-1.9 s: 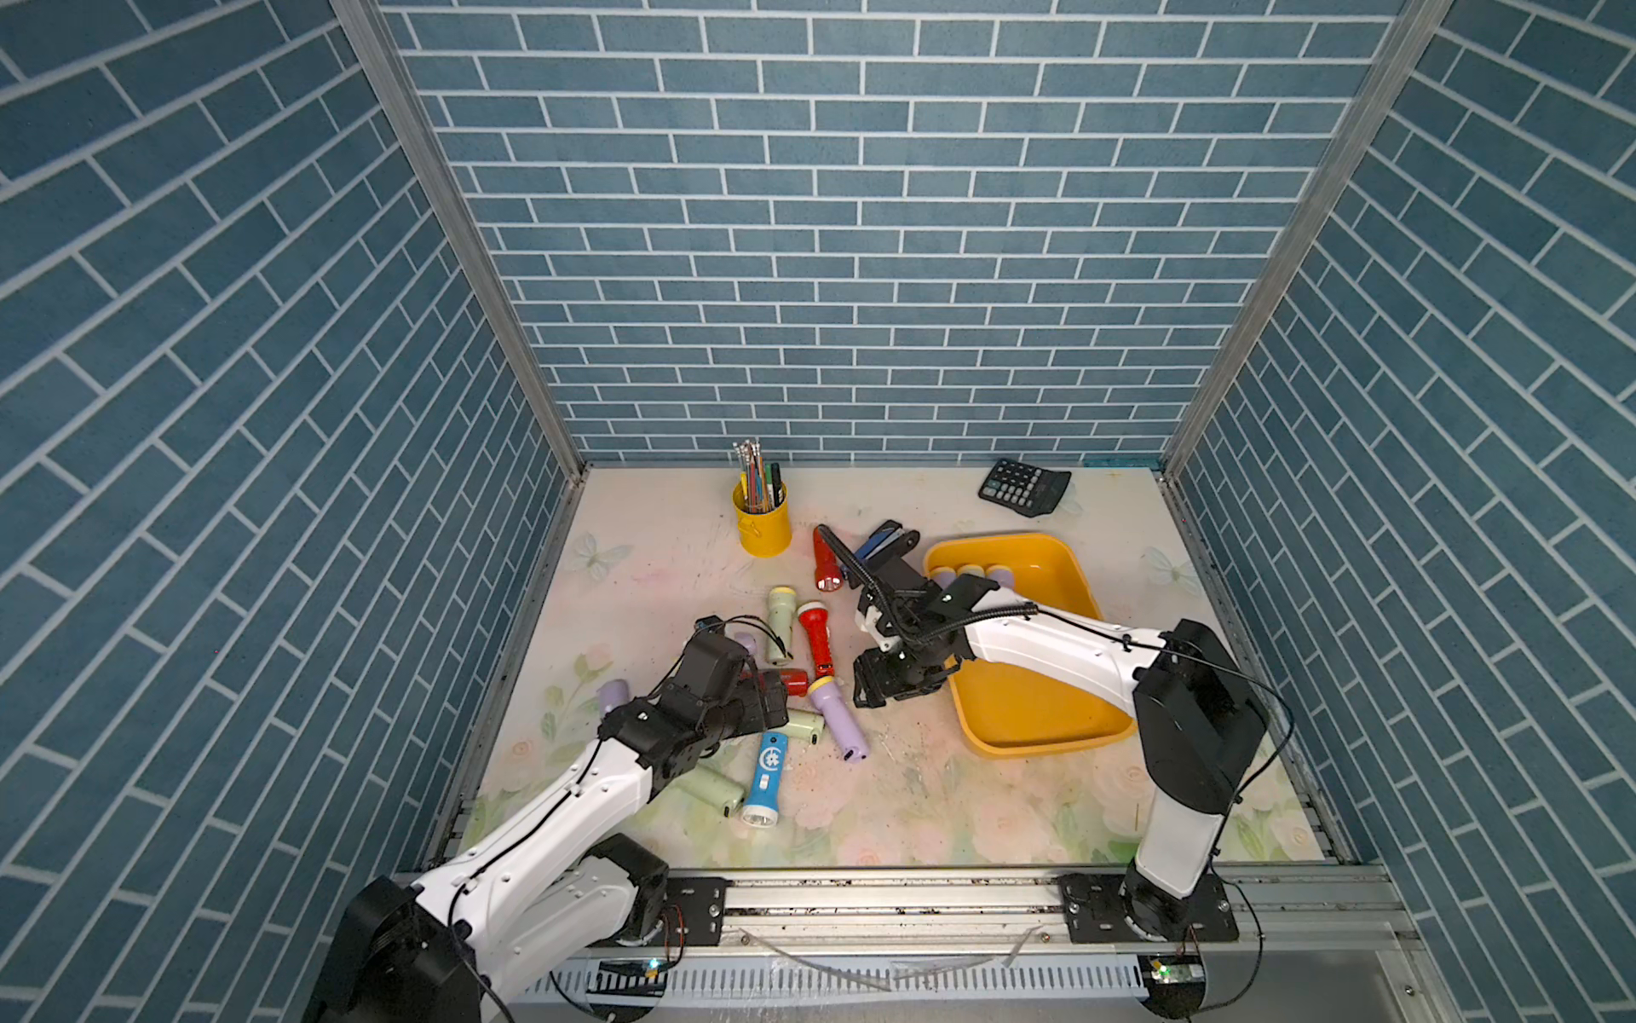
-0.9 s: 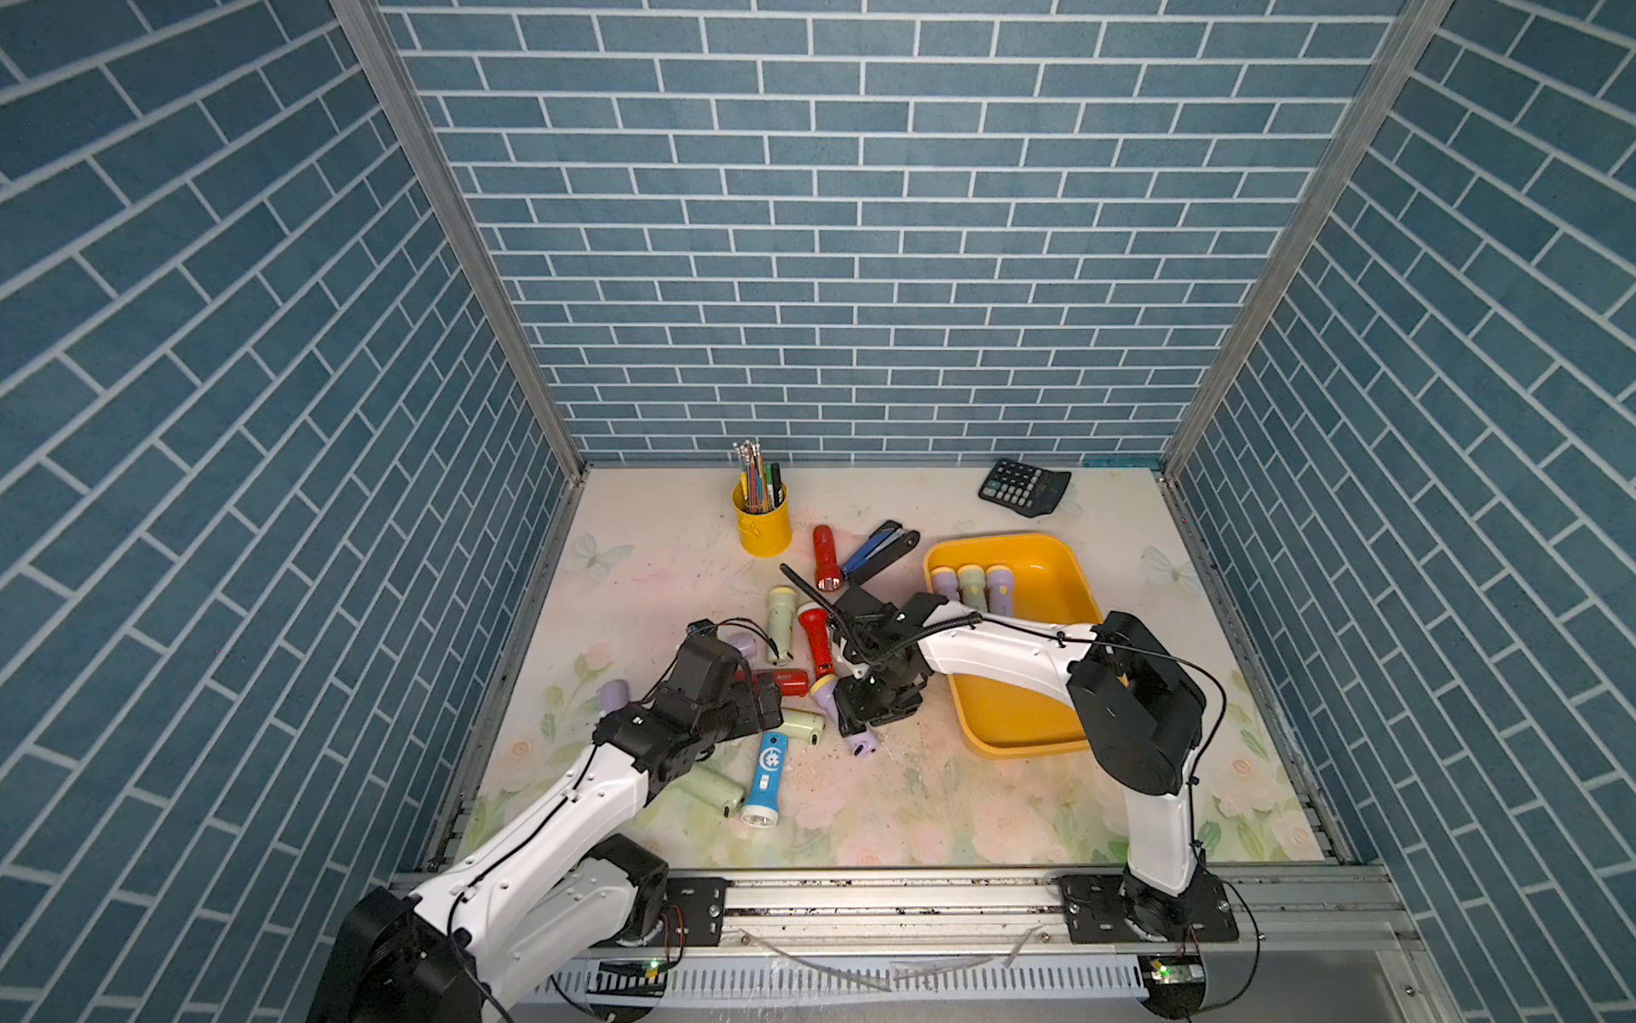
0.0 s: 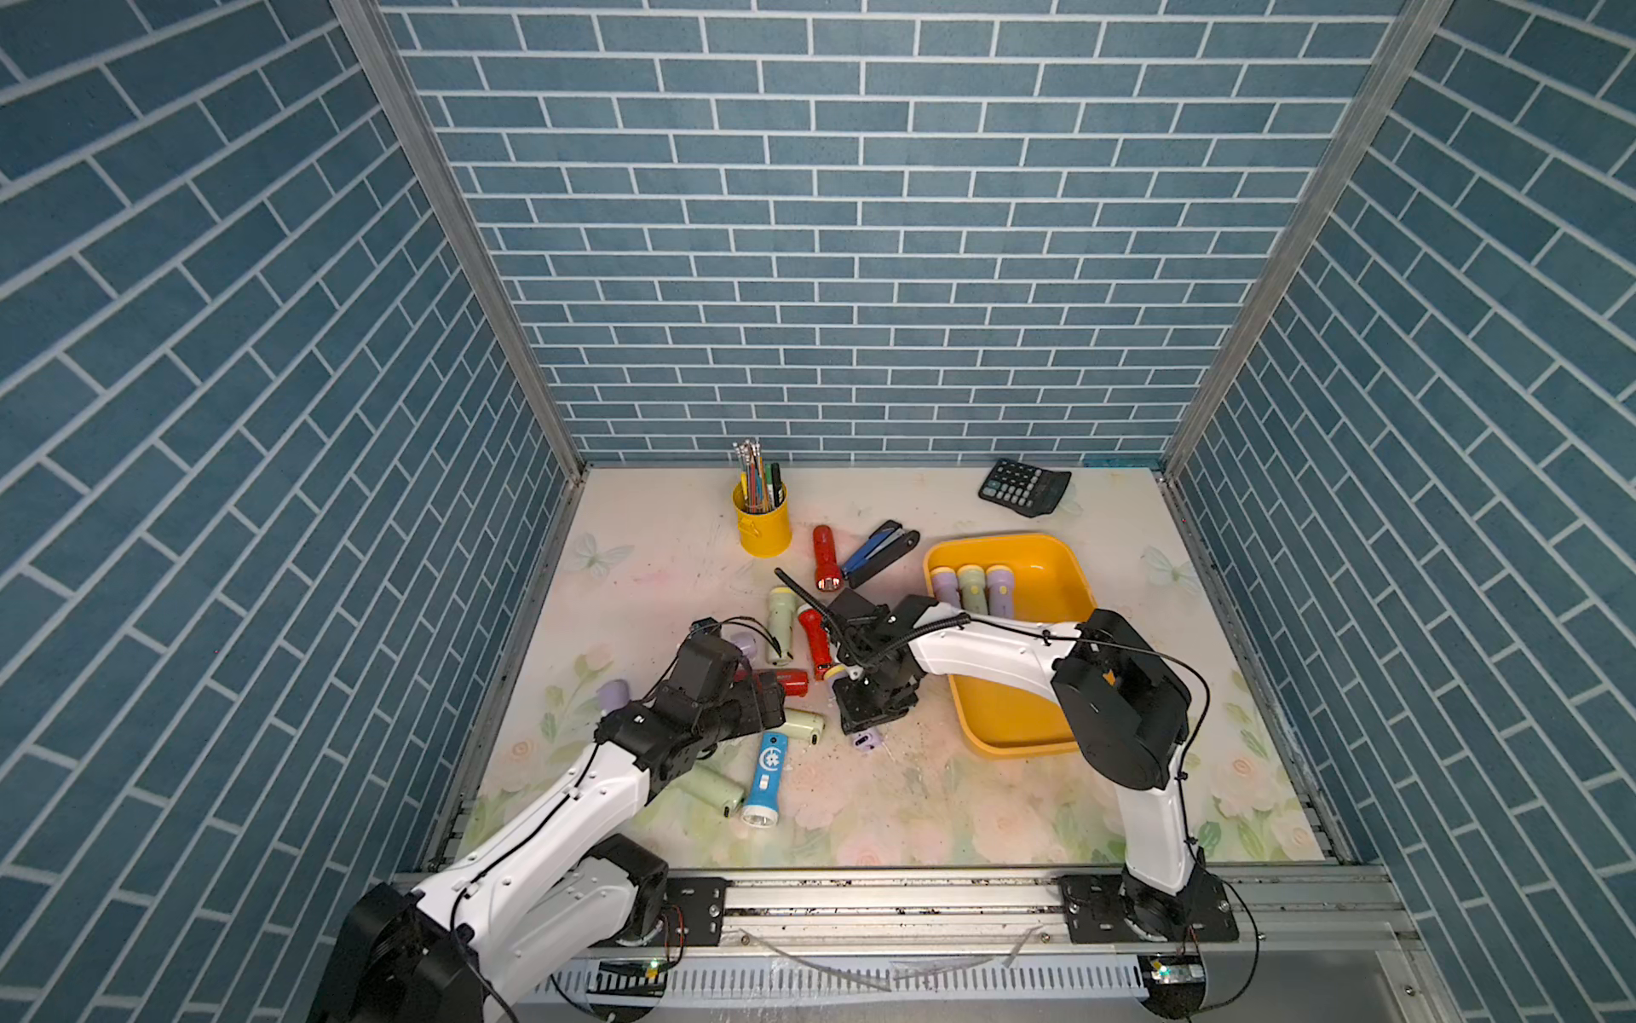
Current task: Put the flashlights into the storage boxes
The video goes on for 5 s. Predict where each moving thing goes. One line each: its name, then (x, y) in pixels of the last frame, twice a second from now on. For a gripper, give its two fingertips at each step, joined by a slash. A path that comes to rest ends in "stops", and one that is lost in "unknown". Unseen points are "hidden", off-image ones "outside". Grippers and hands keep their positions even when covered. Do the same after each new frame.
purple flashlight: (851, 708) (869, 678) (918, 634) (967, 620) (1016, 607) (1035, 601) (1025, 598) (1025, 598) (1025, 598) (1025, 598) hidden
robot's left gripper: (723, 706)/(782, 692) (749, 695)/(804, 685) (808, 675)/(863, 675) (872, 652)/(926, 659) (890, 641)/(944, 650) (888, 643)/(943, 652) (888, 642)/(942, 651) (888, 642)/(942, 651) (869, 646)/(925, 655) (817, 661)/(875, 667) (773, 686)/(832, 685)
robot's right gripper: (845, 731)/(867, 724) (862, 698)/(883, 694) (905, 652)/(925, 654) (986, 636)/(1006, 641) (1023, 620)/(1042, 627) (1021, 610)/(1038, 619) (1010, 604)/(1033, 617) (1010, 604)/(1036, 619) (1021, 578)/(1050, 590) (953, 603)/(984, 606) (891, 639)/(921, 636)

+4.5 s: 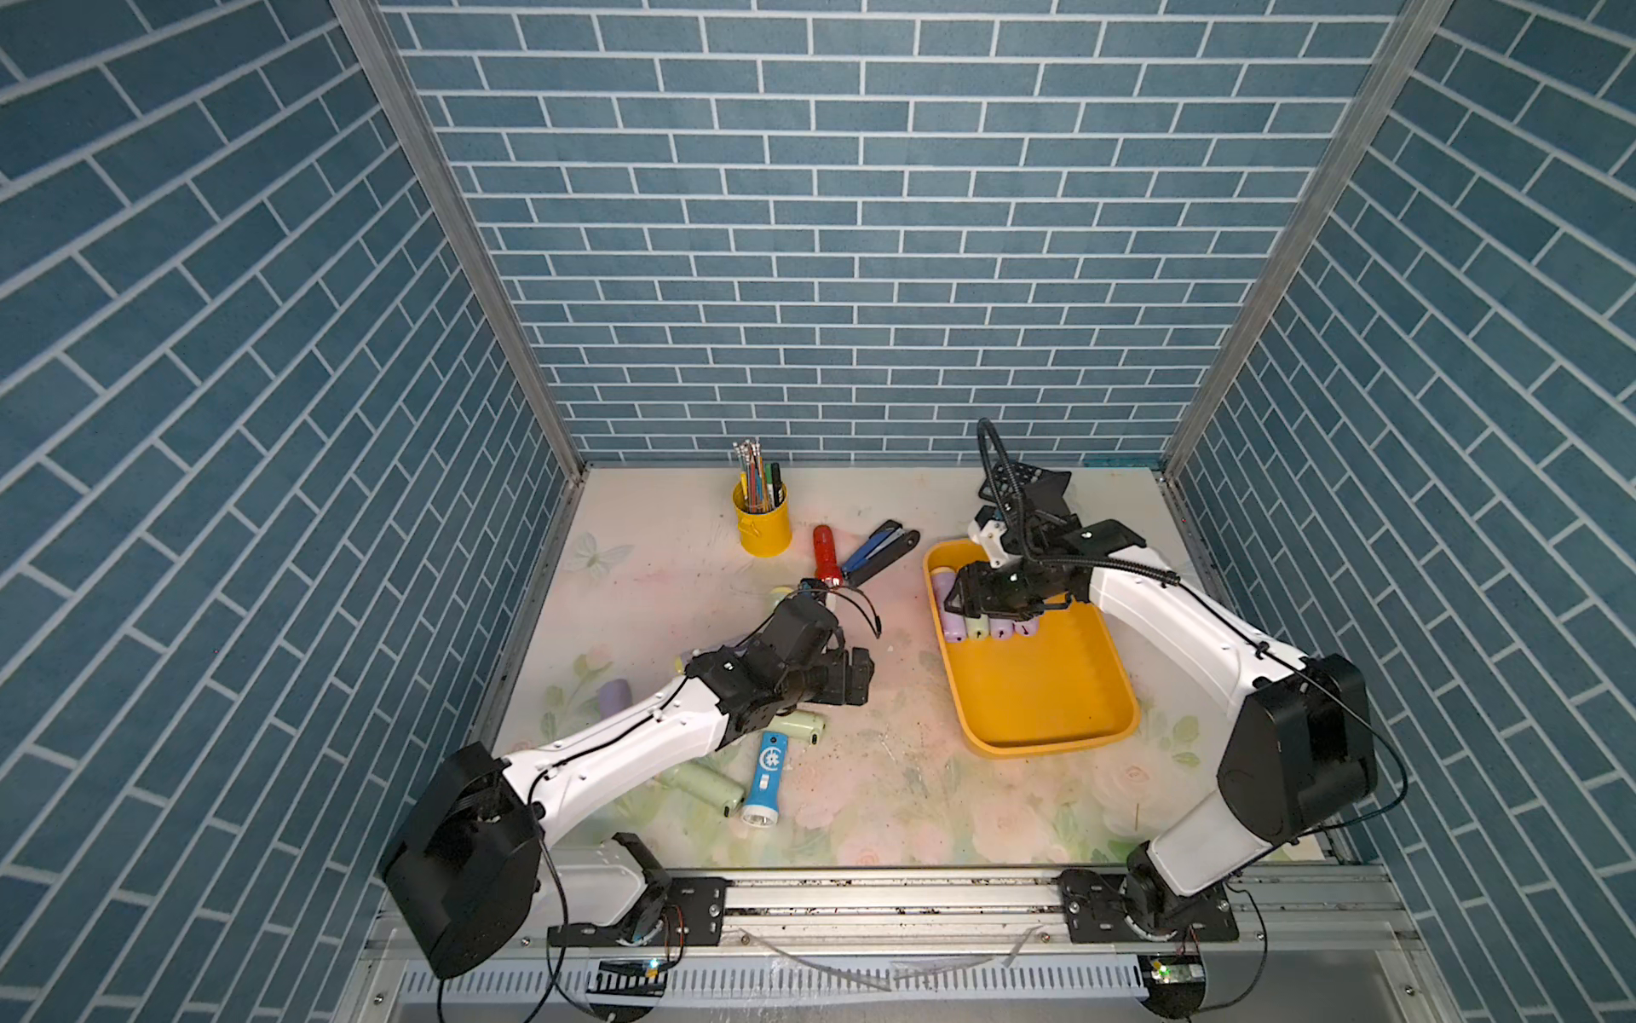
pale green flashlight: (780, 726) (780, 726) (780, 726) (780, 726) (780, 726) (780, 726) (780, 724) (789, 711) (810, 687) (837, 634) (837, 611)
robot's left gripper: (813, 663)/(871, 668) (771, 688)/(831, 687) (760, 700)/(817, 697) (750, 695)/(806, 688) (705, 698)/(761, 680) (702, 702)/(757, 682) (702, 702)/(757, 682) (703, 702)/(757, 683) (722, 672)/(770, 656) (751, 650)/(795, 639) (799, 643)/(840, 638)
robot's right gripper: (948, 606)/(978, 608) (888, 643)/(919, 639) (878, 658)/(909, 653) (856, 677)/(884, 665) (809, 722)/(826, 692) (808, 751)/(820, 719) (801, 742)/(810, 717) (808, 740)/(816, 716) (819, 707)/(834, 687) (849, 658)/(869, 646) (845, 639)/(866, 629)

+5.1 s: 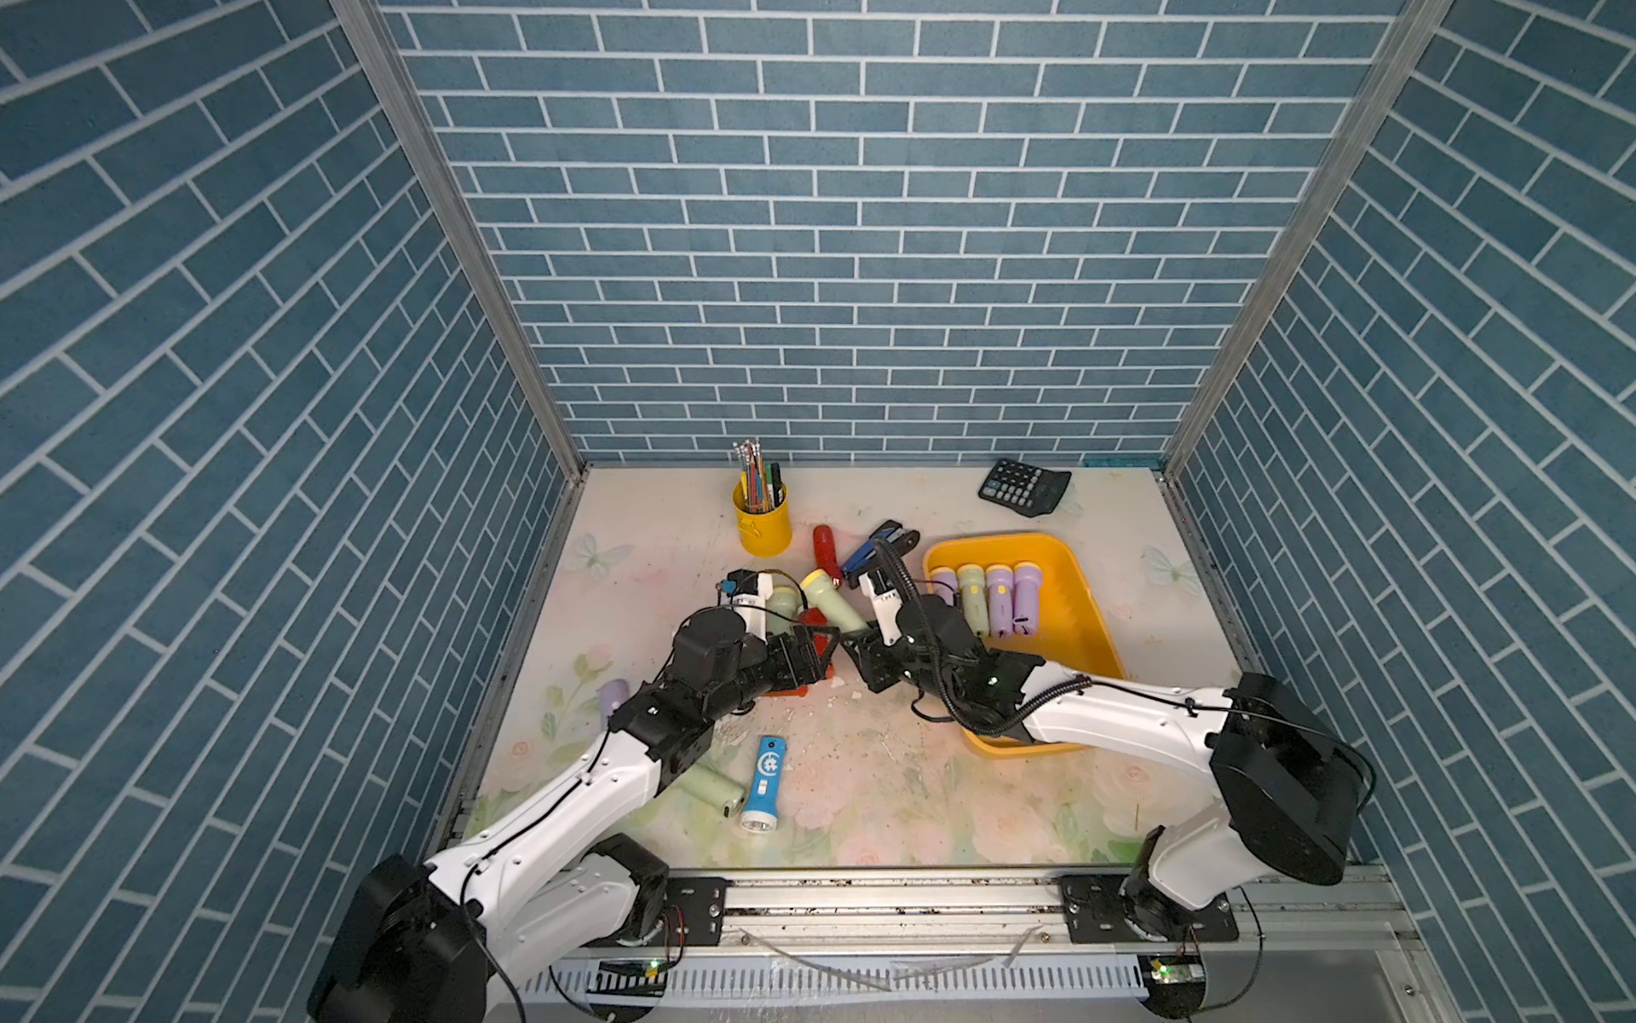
pale green flashlight: (836, 609) (835, 609) (834, 609) (833, 609) (831, 613) (829, 617) (837, 623) (852, 631) (863, 638) (873, 639) (881, 633)
robot's left gripper: (799, 640)/(839, 634) (805, 620)/(836, 605) (813, 616)/(836, 600) (820, 613)/(838, 600) (825, 608)/(838, 599) (825, 615)/(839, 608) (829, 614)/(846, 614) (850, 622)/(866, 632) (864, 629)/(876, 647) (875, 631)/(885, 651) (883, 625)/(891, 645)
robot's right gripper: (843, 637)/(865, 627) (838, 633)/(859, 624) (836, 635)/(856, 625) (834, 637)/(855, 627) (834, 641)/(854, 631) (838, 646)/(867, 630) (868, 636)/(896, 618) (891, 646)/(911, 621) (902, 665)/(914, 638) (887, 686)/(892, 657) (874, 678)/(876, 649)

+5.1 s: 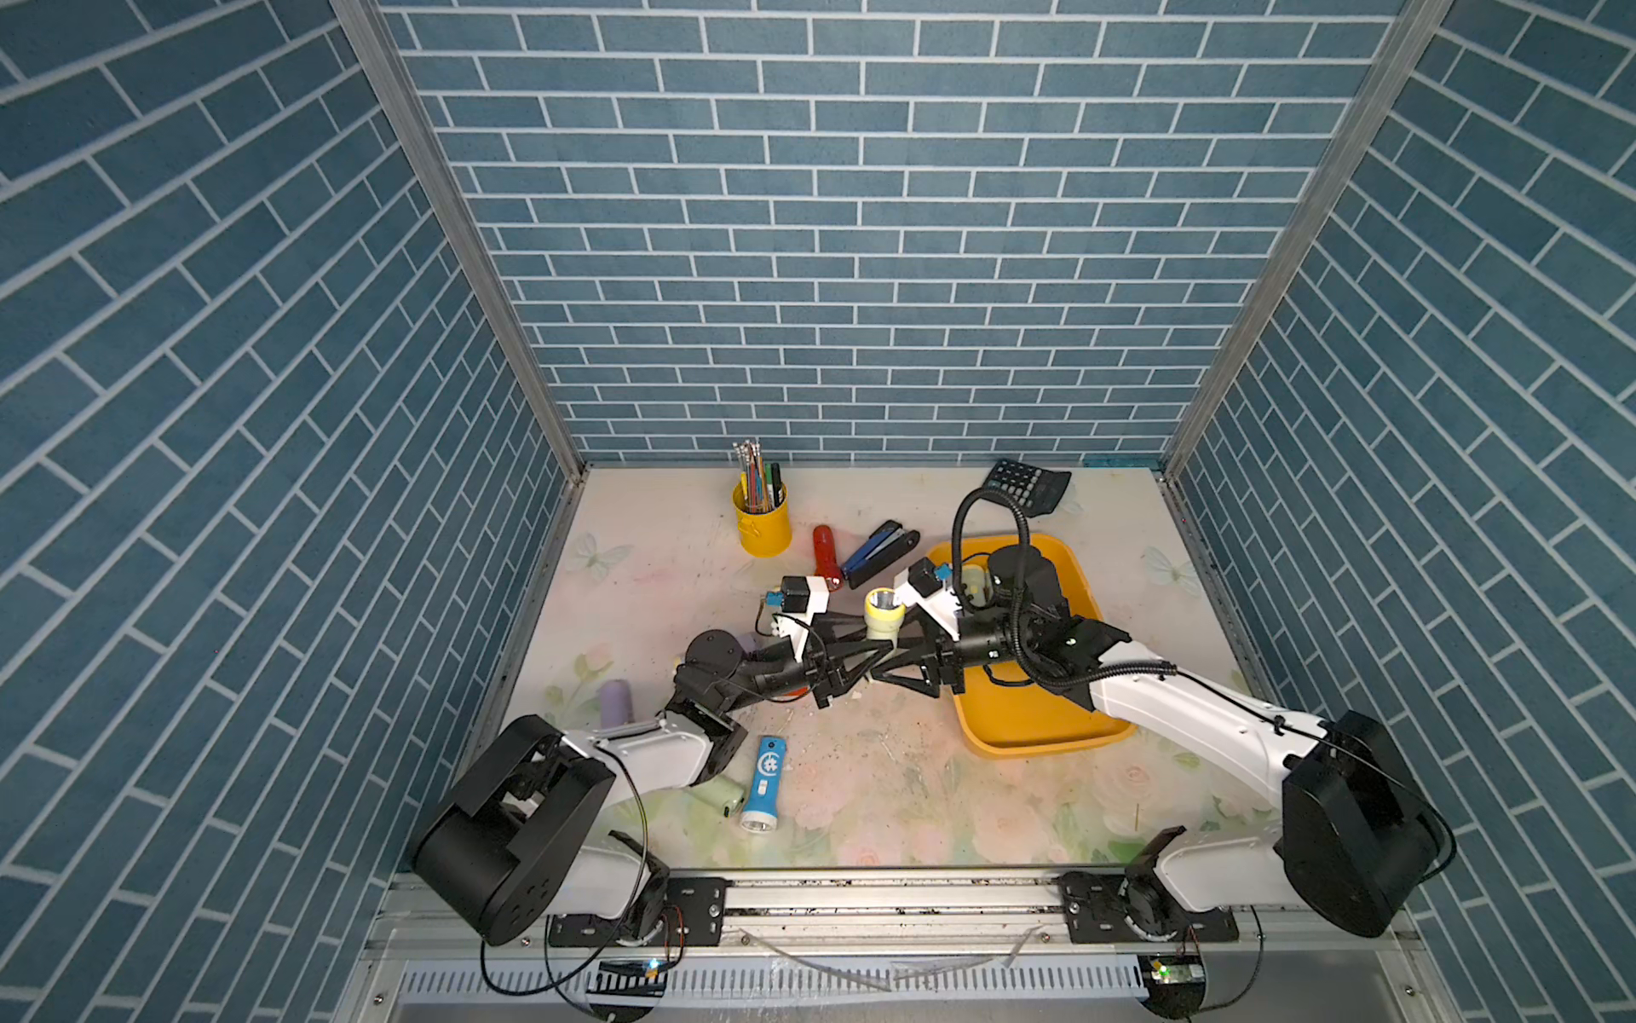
pale green flashlight: (882, 632) (882, 627) (915, 629) (958, 636) (992, 656) (983, 676) (977, 689) stops
robot's left gripper: (883, 624)/(891, 644) (881, 618)/(890, 638) (859, 612)/(880, 639) (826, 611)/(870, 646) (838, 630)/(884, 668) (834, 629)/(880, 666) (835, 628)/(882, 665) (833, 627)/(880, 664) stops
robot's right gripper: (872, 673)/(875, 642) (866, 658)/(868, 639) (885, 658)/(889, 642) (944, 653)/(955, 646) (983, 682)/(999, 681) (972, 702)/(990, 703) (967, 713)/(984, 715) (963, 716)/(981, 719) (962, 714)/(981, 717) (958, 703)/(985, 707) (964, 673)/(989, 678)

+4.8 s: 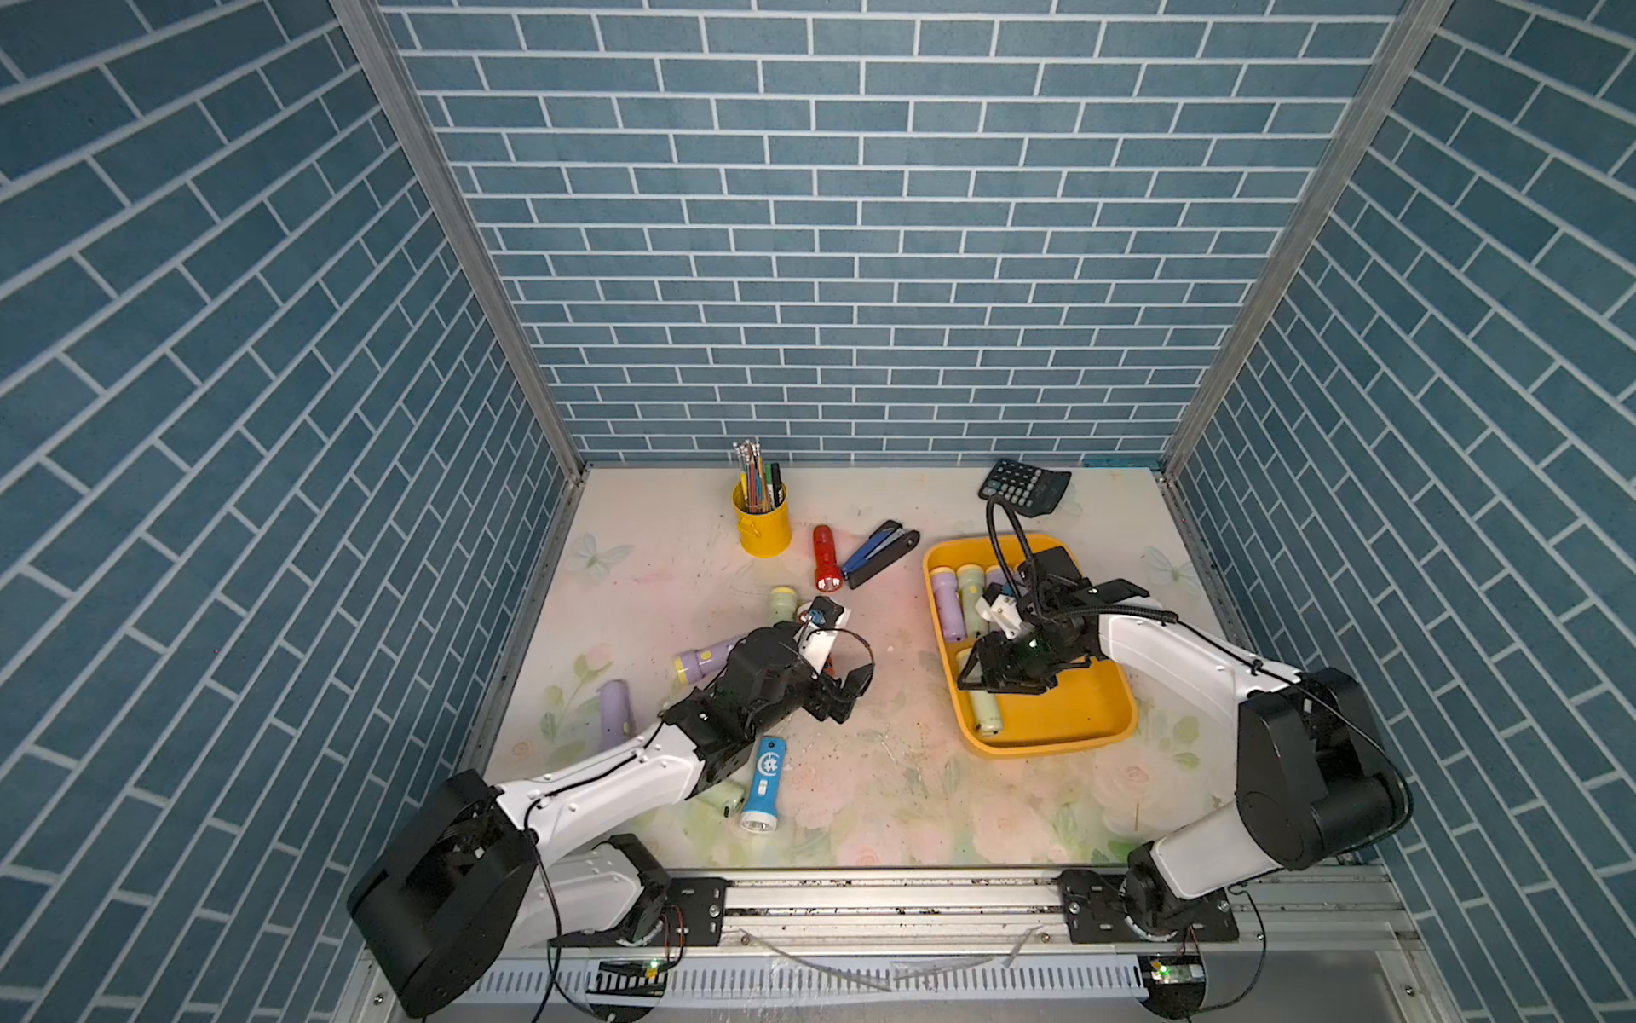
robot's left gripper: (822, 631)/(871, 667) (821, 632)/(870, 669) (821, 632)/(870, 669) (822, 634)/(870, 671) (822, 635)/(871, 671) (814, 631)/(868, 665) (776, 642)/(836, 660) (730, 668)/(791, 666) (708, 698)/(759, 682) (689, 726)/(740, 706) (683, 737)/(730, 716)
robot's right gripper: (960, 685)/(987, 688) (968, 672)/(992, 679) (972, 682)/(996, 691) (969, 683)/(989, 691) (962, 693)/(981, 702) (969, 689)/(994, 699) (965, 667)/(993, 667) (925, 641)/(952, 632) (880, 644)/(904, 629) (870, 648)/(893, 632) (862, 637)/(885, 623)

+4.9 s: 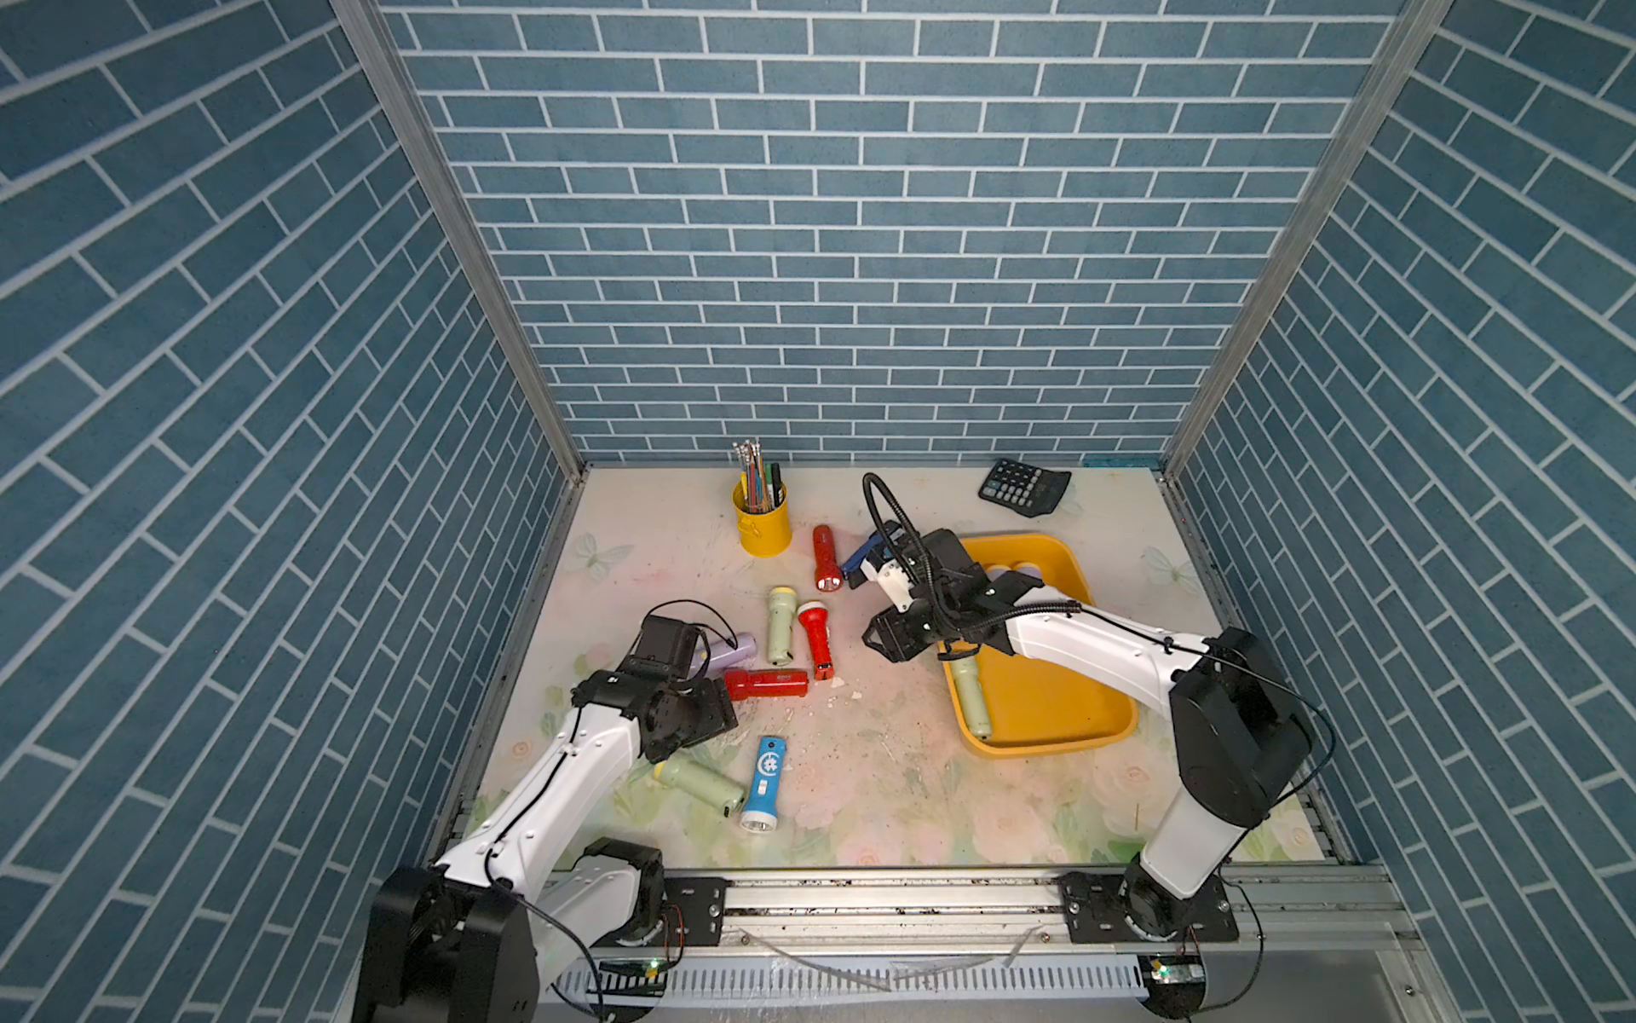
blue flashlight: (767, 780) (767, 780) (767, 780) (767, 780) (767, 780) (767, 780) (766, 781) (767, 783) (779, 787) (786, 794) (823, 795)
robot's left gripper: (684, 736)/(731, 715) (679, 734)/(720, 710) (686, 730)/(722, 708) (693, 737)/(733, 713) (684, 725)/(721, 695) stops
robot's right gripper: (864, 641)/(887, 626) (857, 631)/(881, 618) (851, 652)/(873, 637) (840, 681)/(852, 650) (809, 753)/(791, 710) (793, 786)/(761, 752) (787, 791)/(752, 759) (778, 796)/(745, 767) (802, 798)/(774, 775) (805, 798)/(786, 782) (844, 802)/(827, 781)

